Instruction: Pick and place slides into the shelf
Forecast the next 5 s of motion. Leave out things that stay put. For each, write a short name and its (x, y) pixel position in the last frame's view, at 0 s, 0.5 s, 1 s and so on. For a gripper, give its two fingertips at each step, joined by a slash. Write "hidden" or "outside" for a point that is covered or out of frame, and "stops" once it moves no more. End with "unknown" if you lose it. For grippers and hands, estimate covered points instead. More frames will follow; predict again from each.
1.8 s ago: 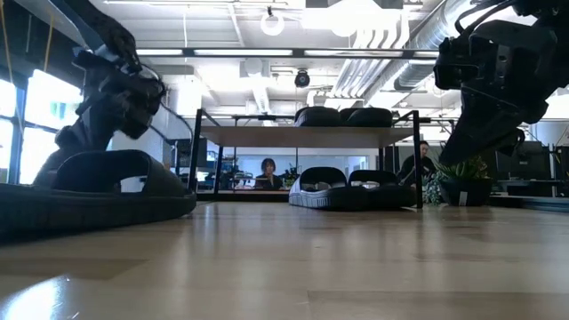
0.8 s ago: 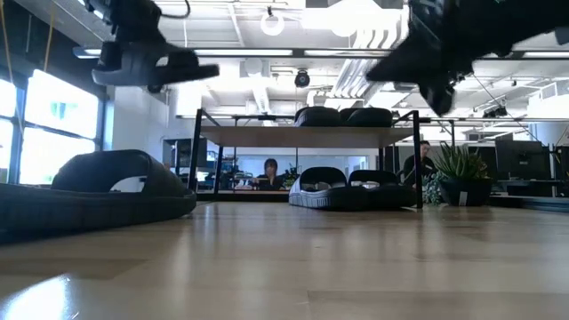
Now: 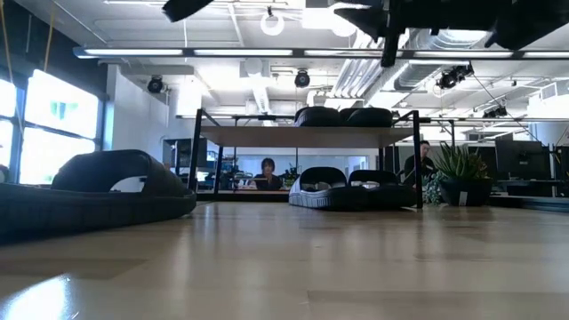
black slide sandal: (192, 4) (238, 6) (265, 9) (271, 13) (278, 19) (283, 24) (288, 28) (293, 32) (296, 72) (279, 133) (208, 178)
robot's right gripper: (332, 1)/(333, 11) outside/(356, 15) outside/(349, 6) outside/(345, 9) outside/(343, 19) (342, 13)/(342, 17) (341, 16)/(341, 18) (347, 16)/(347, 18) outside (306, 56)/(306, 59) (256, 114)/(257, 116)

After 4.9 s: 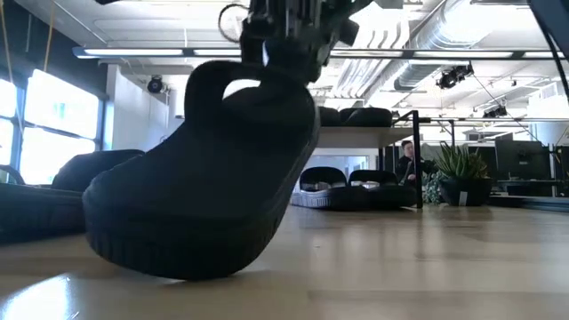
black slide sandal: (208, 174) (207, 191) (207, 200) stops
black slide sandal: (91, 196) (91, 196) (91, 196) (91, 196) (91, 196) (92, 196) (106, 185) (149, 180) (191, 179) (202, 183) (212, 187)
robot's left gripper: outside (130, 22)/outside (128, 69)/(113, 42) (67, 95)/(41, 80) (84, 144)/(62, 151) (110, 165)/(97, 180) (142, 170)/(142, 171) (186, 169)/(186, 170) (210, 166)/(211, 167) (214, 167)/(215, 167) (218, 168)/(219, 169)
robot's right gripper: (261, 103)/(261, 105) (253, 135)/(256, 144) (261, 150)/(268, 159) (278, 114)/(283, 121) (318, 31)/(318, 39) (338, 2)/(339, 11) outside outside (443, 103)/(443, 103) (438, 111)/(438, 111) (437, 111)/(437, 111)

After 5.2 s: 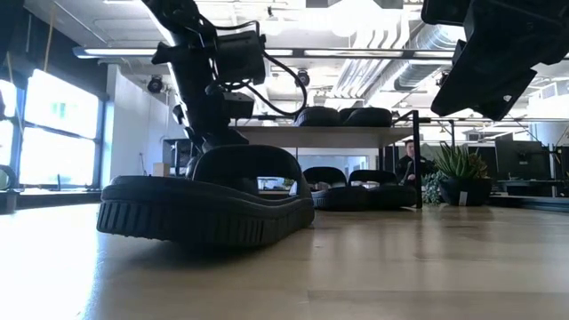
black slide sandal: (208, 199) (208, 199) (208, 199) (208, 199) (208, 199) (208, 199) (208, 199) (237, 191) (255, 186) (258, 185) (271, 189)
robot's left gripper: (218, 167)/(220, 170) (215, 166)/(220, 173) (220, 155)/(226, 161) (218, 132)/(221, 135) (153, 103)/(141, 97) (206, 127)/(201, 131) (225, 154)/(223, 161) (243, 158)/(246, 163) (260, 157)/(261, 157) (252, 161)/(252, 161) (257, 174)/(257, 174)
robot's right gripper: (437, 111)/(437, 111) (437, 111)/(437, 111) (436, 110)/(436, 110) (406, 58)/(402, 74) (356, 39)/(350, 58) (340, 115)/(341, 120) (357, 126)/(356, 129) (362, 131)/(361, 133) (400, 139)/(398, 141) (465, 152)/(465, 152) (479, 160)/(478, 160)

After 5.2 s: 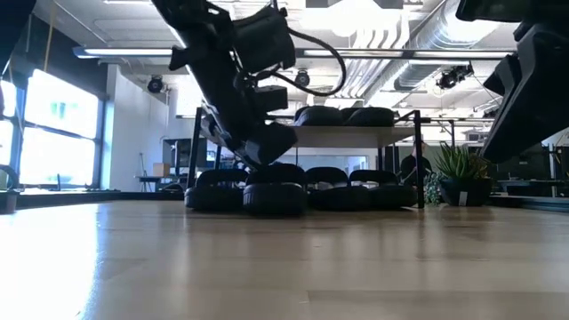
robot's left gripper: (264, 175)/(264, 175) (262, 175)/(262, 175) (262, 178)/(267, 181) (257, 167)/(270, 173) (260, 157)/(272, 162) (270, 108)/(272, 100) (271, 101)/(270, 99) (277, 179)/(277, 179) (280, 190)/(280, 190) (282, 208)/(282, 208) (281, 206)/(281, 206)
robot's right gripper: (485, 163)/(485, 163) (488, 163)/(487, 164) (484, 162)/(483, 162) (484, 162)/(483, 162) (476, 160)/(476, 160) (475, 160)/(475, 160) (468, 138)/(468, 138) (442, 6)/(442, 6) (423, 83)/(423, 83) (427, 95)/(427, 95) (427, 96)/(427, 96)

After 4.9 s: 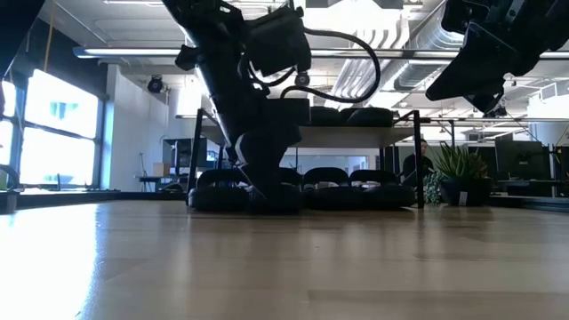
robot's left gripper: (281, 206)/(281, 206) (282, 200)/(282, 200) (287, 197)/(287, 197) (293, 190)/(293, 190) (250, 117)/(250, 117) (236, 159)/(236, 159) (213, 204)/(213, 204) (221, 203)/(221, 203) (222, 201)/(222, 201) (228, 200)/(228, 200) (238, 173)/(238, 173)
robot's right gripper: (427, 96)/(427, 96) (427, 96)/(427, 96) (427, 96)/(427, 96) (429, 99)/(429, 99) (430, 99)/(430, 99) (430, 101)/(430, 101) (432, 104)/(432, 104) stops

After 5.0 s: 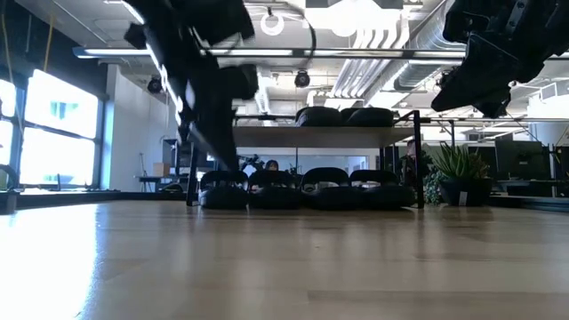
robot's left gripper: (238, 173)/(238, 173) outside outside outside outside outside outside (134, 2)/(134, 2) (143, 27)/(143, 27) (148, 61)/(148, 61) (150, 76)/(150, 75)
robot's right gripper: (433, 107)/(433, 107) outside outside outside outside outside outside outside outside (452, 23)/(452, 23) (440, 79)/(440, 79)

